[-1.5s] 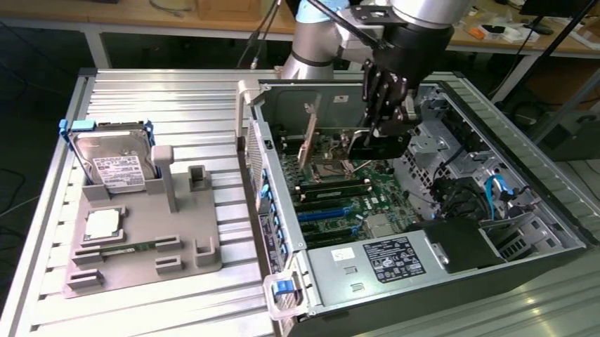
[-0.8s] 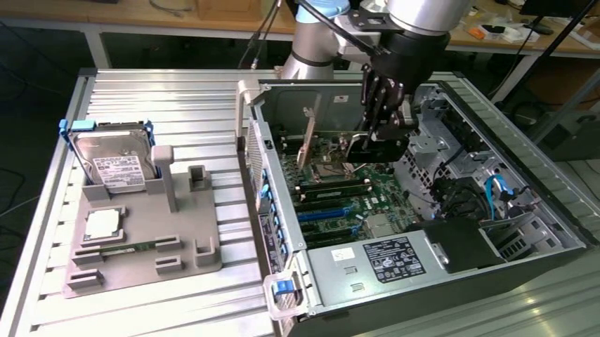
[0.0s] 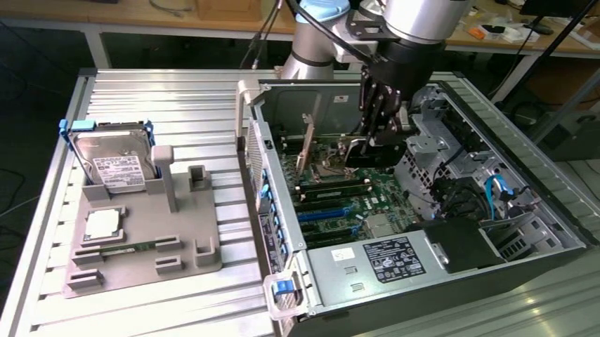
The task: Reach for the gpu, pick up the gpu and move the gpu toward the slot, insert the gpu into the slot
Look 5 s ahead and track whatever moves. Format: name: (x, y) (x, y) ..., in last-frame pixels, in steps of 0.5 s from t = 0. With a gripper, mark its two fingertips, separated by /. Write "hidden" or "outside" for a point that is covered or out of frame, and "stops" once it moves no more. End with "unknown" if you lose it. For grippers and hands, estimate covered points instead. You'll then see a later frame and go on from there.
graphics card: (355, 152) (354, 155) (352, 159) (350, 163) (348, 167) (346, 171) (343, 174) (341, 178) (340, 180) (338, 183) (336, 185)
black robot gripper: (374, 146)/(371, 139) (372, 150)/(369, 144) (370, 154)/(368, 148) (368, 159)/(366, 152) (366, 163)/(364, 156) (363, 167)/(361, 160) (360, 170)/(358, 164) (358, 174)/(356, 168) (357, 178)/(355, 171) (354, 180)/(352, 174) (351, 183)/(350, 177)

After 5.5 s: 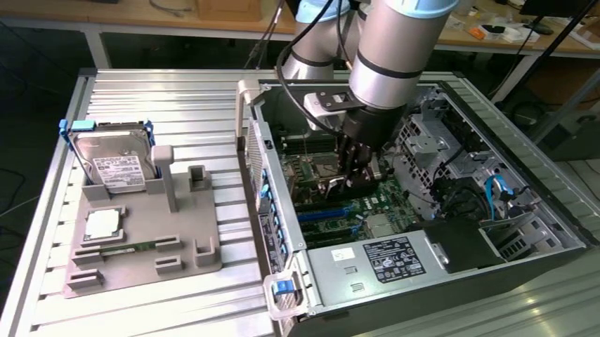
graphics card: (334, 187) (332, 189) (330, 191) (329, 193) (328, 194) stops
black robot gripper: (349, 185)/(347, 179) (346, 188)/(345, 181) (344, 190)/(342, 183) (343, 192)/(341, 185) (342, 193)/(340, 187) stops

